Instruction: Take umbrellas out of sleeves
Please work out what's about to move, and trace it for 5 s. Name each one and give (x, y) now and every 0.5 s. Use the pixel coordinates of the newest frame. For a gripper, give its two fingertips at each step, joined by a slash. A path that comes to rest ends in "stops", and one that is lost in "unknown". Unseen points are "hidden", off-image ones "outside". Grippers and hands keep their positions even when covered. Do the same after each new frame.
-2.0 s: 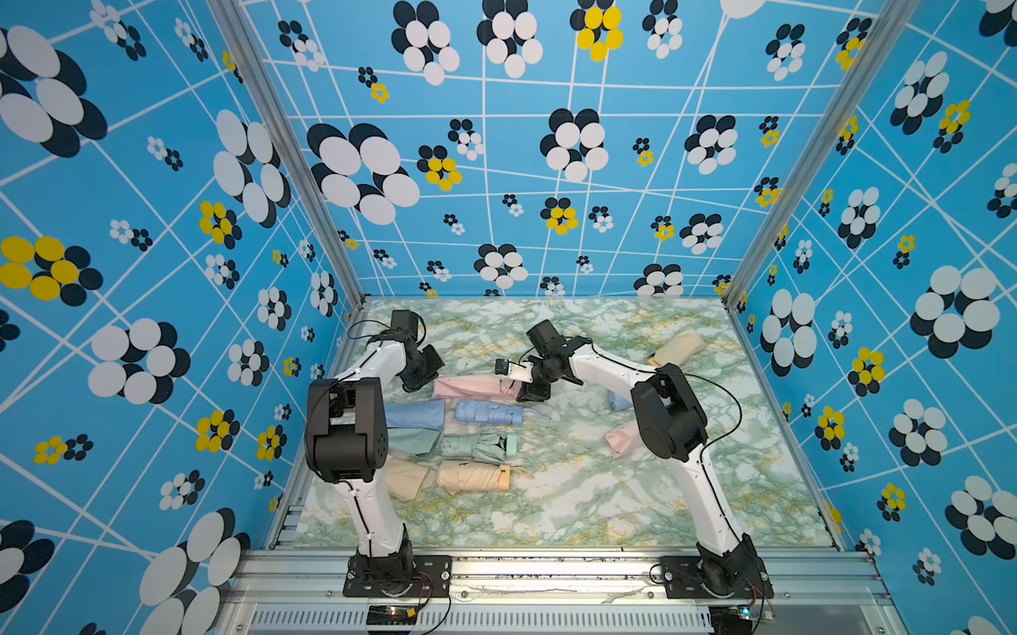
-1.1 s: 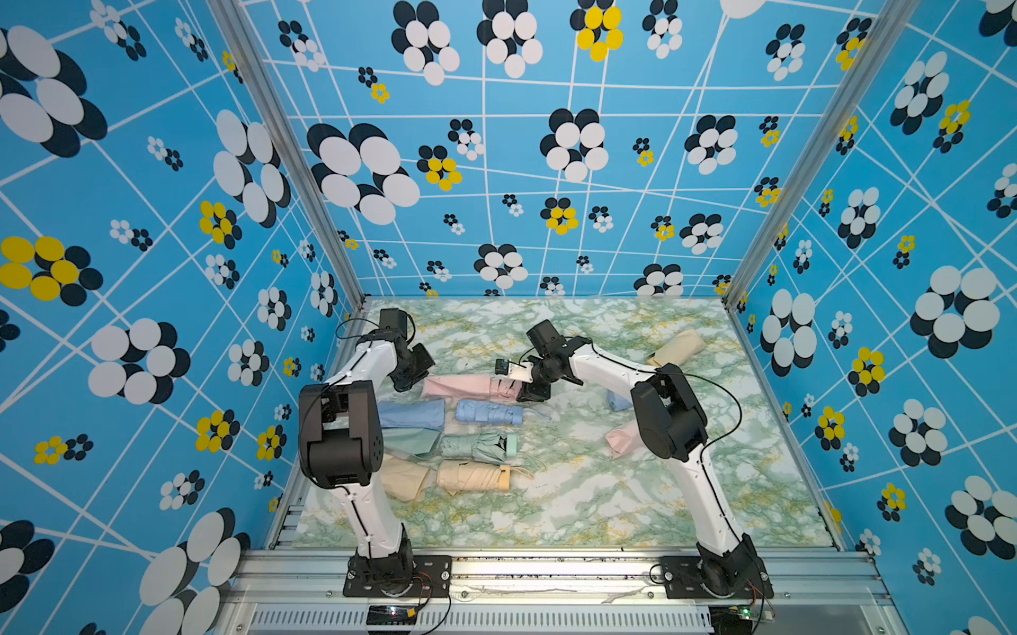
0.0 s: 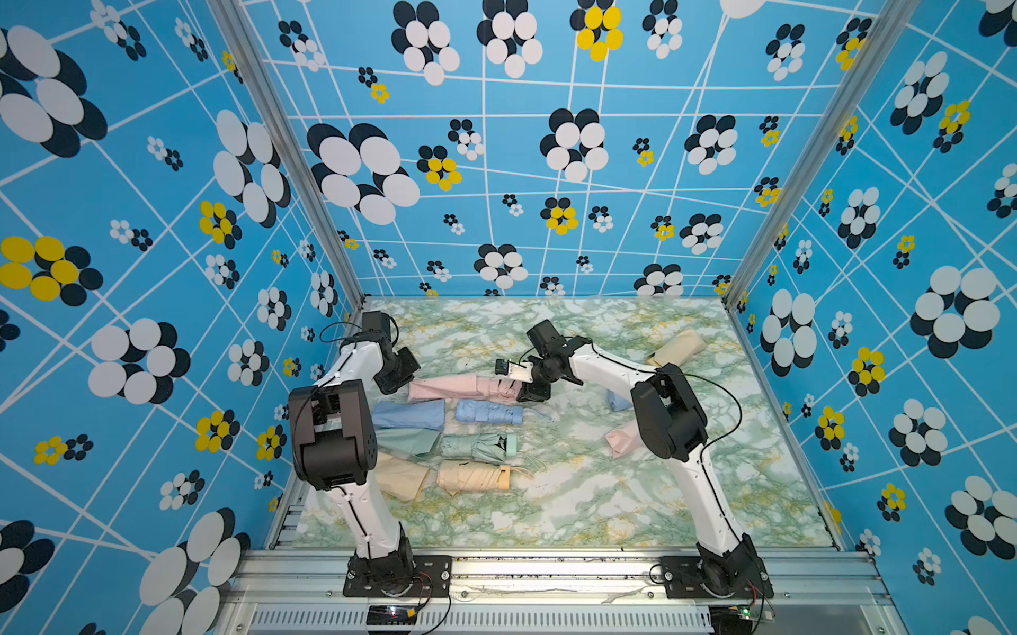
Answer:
pink umbrella sleeve: (443, 387) (433, 387) (424, 388) stops
robot's left gripper: (411, 379)/(411, 378) (402, 376)/(403, 376) (393, 371)/(394, 371) (389, 374)/(391, 373) (379, 377)/(400, 365) (404, 361)/(432, 341) (483, 364)/(514, 355) (557, 416)/(582, 422) (594, 414)/(607, 422) (619, 432)/(626, 439) (616, 435)/(622, 442)
robot's right gripper: (519, 399)/(520, 381) (519, 399)/(519, 381) (519, 399)/(519, 381) (519, 399)/(519, 381) (519, 401)/(520, 377) (523, 365)/(531, 330) (565, 381)/(592, 349) (609, 386)/(649, 375) (641, 393)/(681, 400) (658, 391)/(694, 408) (663, 389)/(696, 412)

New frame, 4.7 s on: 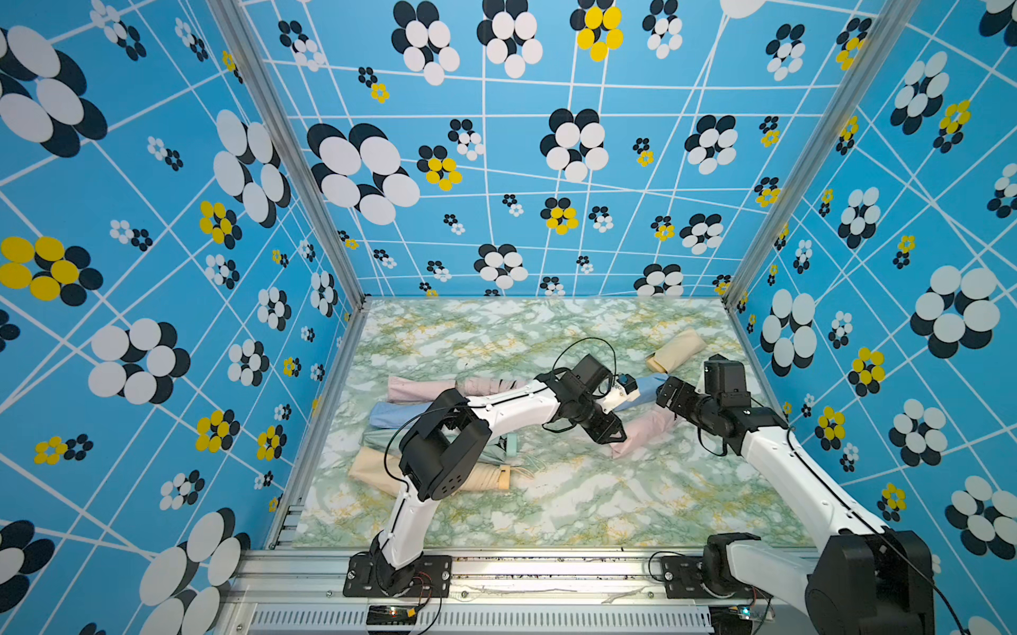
pink umbrella sleeve: (640, 430) (640, 430) (640, 430) (640, 430) (640, 430) (640, 430) (640, 430) (636, 432) (612, 460) (599, 468) (596, 468)
pink folded umbrella: (647, 427) (647, 427) (647, 427) (647, 427) (647, 427) (647, 427) (647, 427) (644, 429) (621, 459) (610, 468) (610, 468)
robot's left gripper: (618, 432)/(625, 439) (615, 439)/(621, 446) (610, 430)/(618, 440) (608, 424)/(617, 434) (609, 431)/(616, 439) (612, 433)/(613, 434) (612, 433)/(613, 434) (608, 437)/(609, 437) (582, 455)/(583, 456) (564, 462)/(565, 462) (560, 458)/(561, 458)
robot's right gripper: (659, 390)/(694, 409) (666, 391)/(696, 416) (667, 398)/(693, 424) (668, 403)/(691, 426) (667, 404)/(687, 425) (667, 402)/(685, 421) (668, 404)/(681, 420) (665, 410)/(670, 419) (654, 445)/(658, 456) (646, 460)/(648, 471) (650, 463)/(651, 475)

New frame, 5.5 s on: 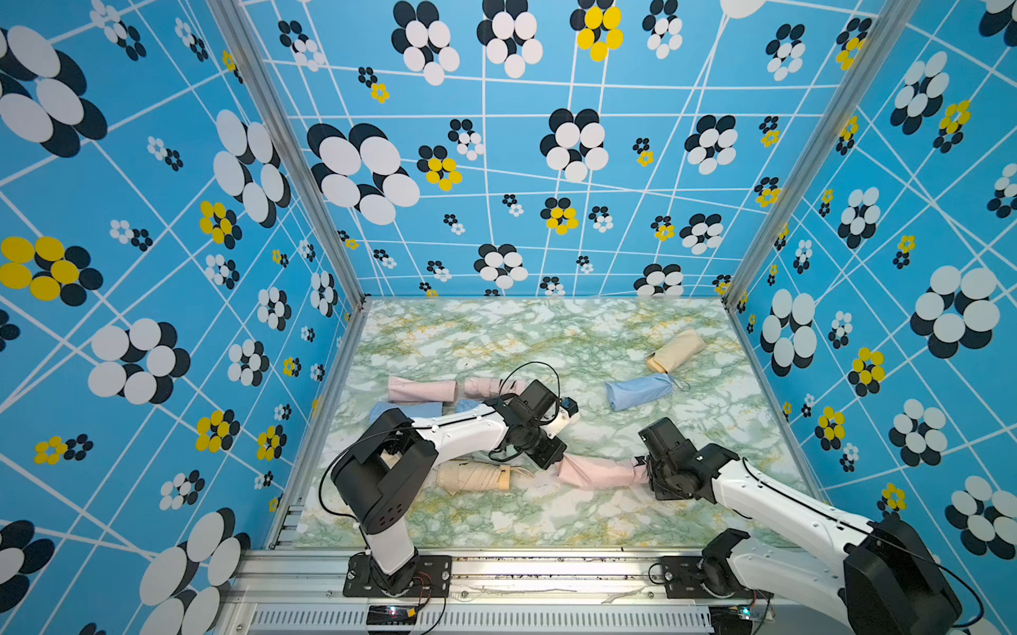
pink folded umbrella: (615, 473) (618, 475) (621, 475) (631, 473) (639, 473) (647, 474) (655, 474) stops
robot's left gripper: (560, 458)/(561, 458) (557, 460)/(557, 461) (555, 461)/(556, 461) (554, 462)/(554, 463) (552, 464)/(553, 465) (549, 467)/(550, 468) (546, 470)/(547, 471) (546, 469)/(546, 470) (538, 461)/(553, 475) (535, 441)/(560, 463) (550, 416)/(578, 437)
robot's right gripper: (656, 467)/(658, 478) (659, 468)/(661, 480) (665, 469)/(667, 481) (673, 469)/(675, 481) (681, 469)/(682, 481) (689, 469)/(690, 481) (695, 470)/(697, 482) (698, 471)/(700, 483) (699, 463)/(705, 491) (702, 446)/(713, 489) (697, 402)/(728, 437)

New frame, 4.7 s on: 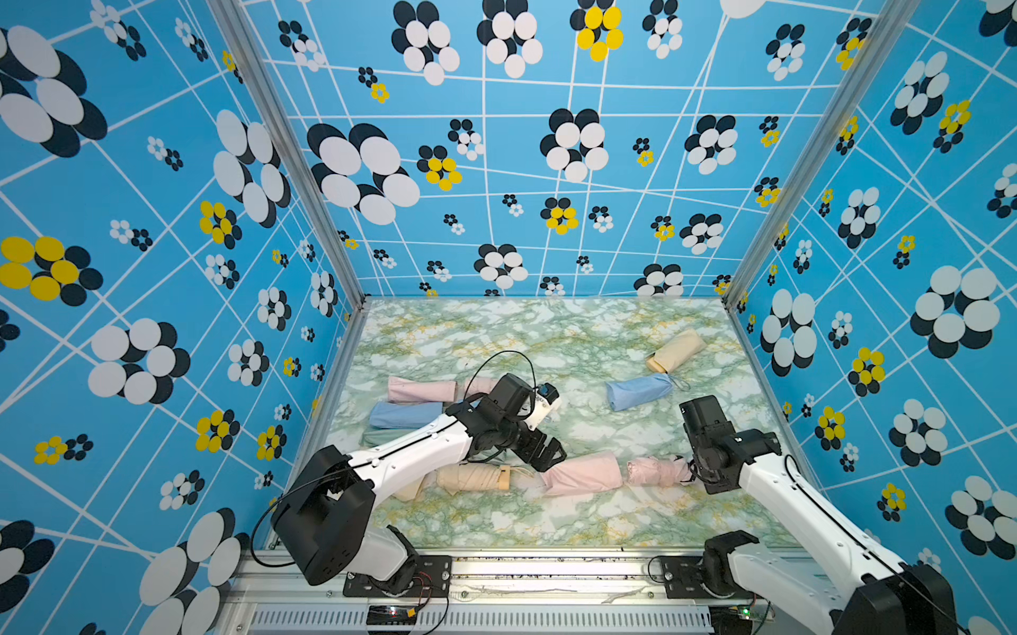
blue umbrella sleeve: (639, 391) (639, 391) (639, 391) (639, 391) (640, 391) (645, 394) (611, 423) (587, 432) stops
blue folded umbrella: (642, 391) (642, 391) (642, 391) (642, 391) (644, 391) (648, 394) (614, 423) (591, 431) stops
robot's left gripper: (537, 434)/(564, 457) (568, 392)/(595, 413) (602, 363)/(628, 385) (614, 368)/(633, 395) (619, 379)/(634, 408) (627, 391)/(633, 406) (593, 417)/(597, 434) (565, 427)/(569, 445) (565, 415)/(573, 450) (577, 405)/(586, 442) (583, 411)/(592, 446)
robot's right gripper: (703, 432)/(720, 475) (689, 386)/(729, 414) (685, 388)/(726, 410) (683, 389)/(720, 414) (685, 387)/(722, 413) (686, 388)/(724, 413) (678, 394)/(718, 413) (658, 398)/(692, 413) (647, 408)/(676, 420) (636, 424)/(659, 430) (633, 428)/(649, 432)

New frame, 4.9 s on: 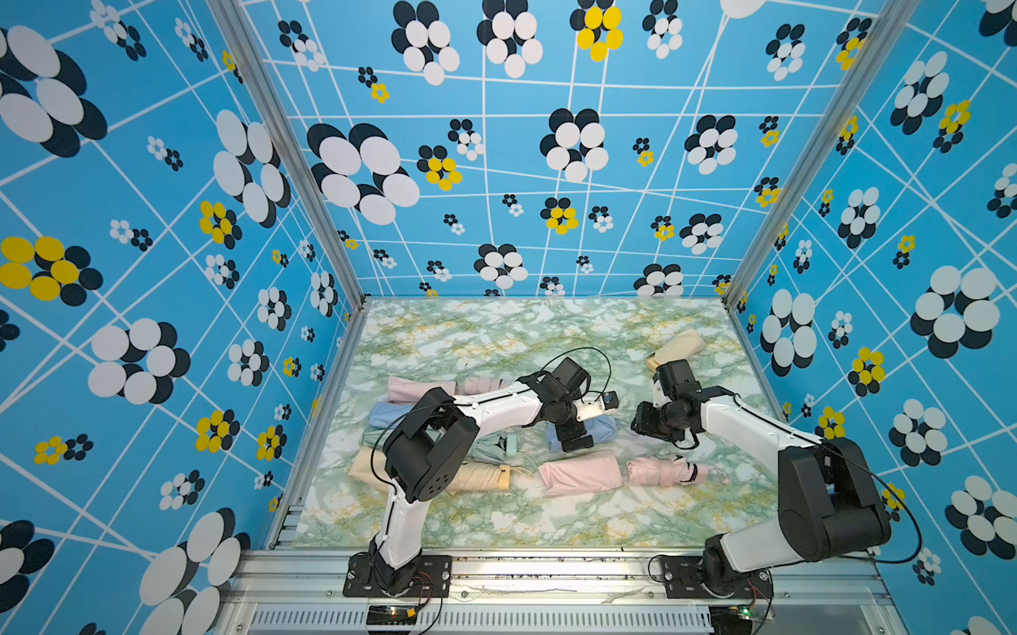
blue folded umbrella: (585, 432) (585, 432) (585, 432) (588, 433) (591, 433) (595, 431) (595, 431) (593, 432) (601, 431) (611, 430) (613, 430)
robot's left gripper: (583, 409)/(592, 445) (582, 414)/(591, 448) (581, 417)/(589, 449) (582, 415)/(590, 447) (576, 420)/(585, 450) (574, 424)/(580, 445) (572, 427)/(577, 444) (570, 427)/(576, 445) (570, 426)/(575, 446) (565, 427)/(572, 447) (567, 435)/(568, 439)
robot's right gripper: (633, 427)/(650, 431) (635, 432)/(645, 434) (637, 430)/(642, 431) (640, 428)/(641, 428) (647, 422)/(648, 422) (650, 422)/(651, 422) (649, 422)/(650, 422) (650, 421)/(650, 422) (655, 421)/(656, 421) (671, 420)/(671, 420) (671, 420)/(671, 420)

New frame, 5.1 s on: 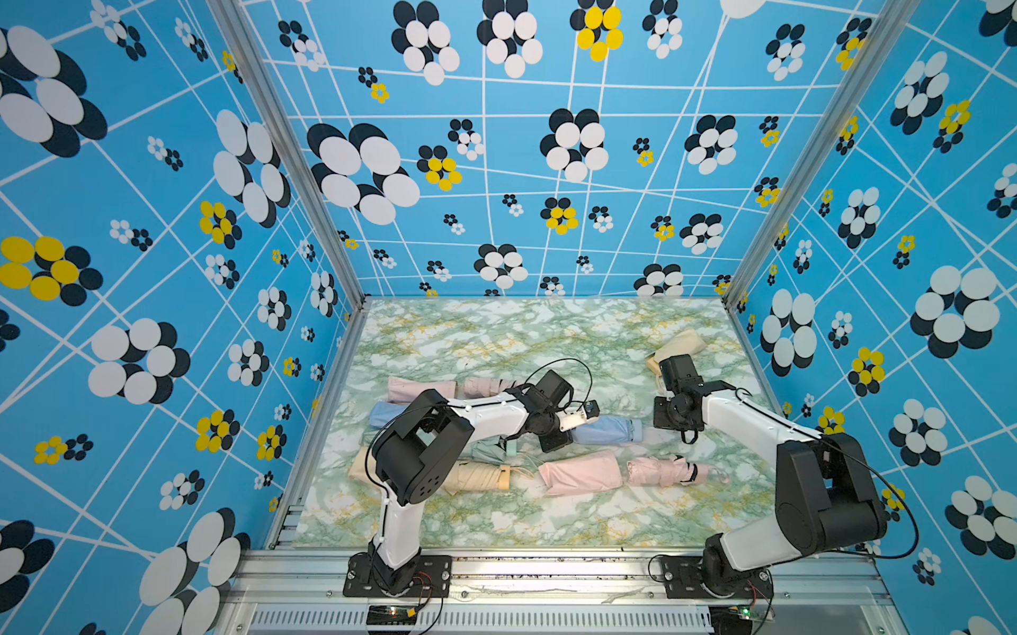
blue folded umbrella: (613, 430) (615, 430) (622, 430) (627, 430) (636, 430) (646, 430) (655, 430) stops
robot's left gripper: (567, 436)/(567, 438) (566, 437)/(566, 438) (565, 437)/(565, 438) (563, 438)/(564, 439) (563, 438)/(563, 439) (562, 440)/(562, 441) (560, 442)/(560, 443) (556, 435)/(562, 453) (555, 408)/(572, 444) (569, 386)/(592, 416) (559, 380)/(584, 406)
robot's right gripper: (671, 420)/(671, 420) (672, 419)/(673, 420) (679, 417)/(680, 417) (684, 418)/(685, 418) (696, 418)/(697, 418) (703, 419)/(704, 419) (716, 415)/(716, 415) (711, 412)/(727, 414) (674, 387)/(715, 396) (635, 389)/(669, 403) (625, 401)/(656, 415)

